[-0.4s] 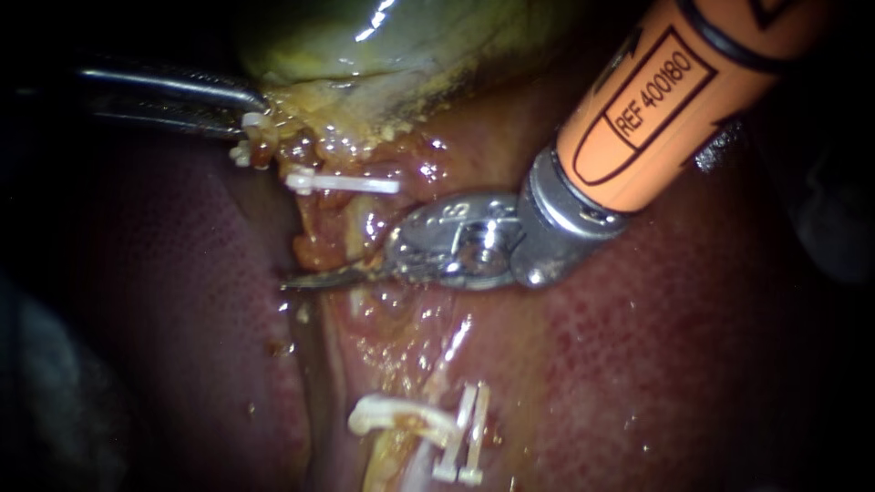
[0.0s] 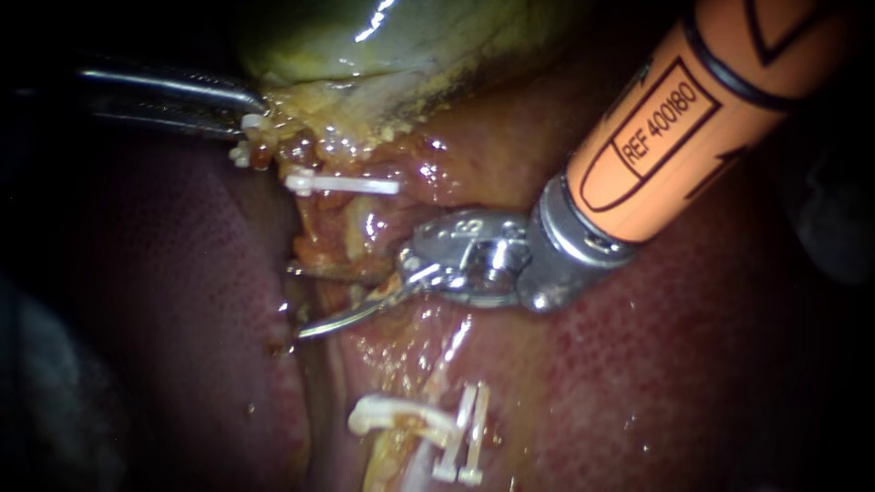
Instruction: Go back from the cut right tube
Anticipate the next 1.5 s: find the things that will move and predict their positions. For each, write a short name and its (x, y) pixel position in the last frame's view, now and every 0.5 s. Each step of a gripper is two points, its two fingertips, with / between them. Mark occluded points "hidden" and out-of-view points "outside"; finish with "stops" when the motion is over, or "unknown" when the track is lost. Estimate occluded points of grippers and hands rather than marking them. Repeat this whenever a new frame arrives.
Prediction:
right gripper: (287, 268)/(297, 335) (353, 292)/(364, 372) (482, 282)/(490, 372) (542, 259)/(542, 350)

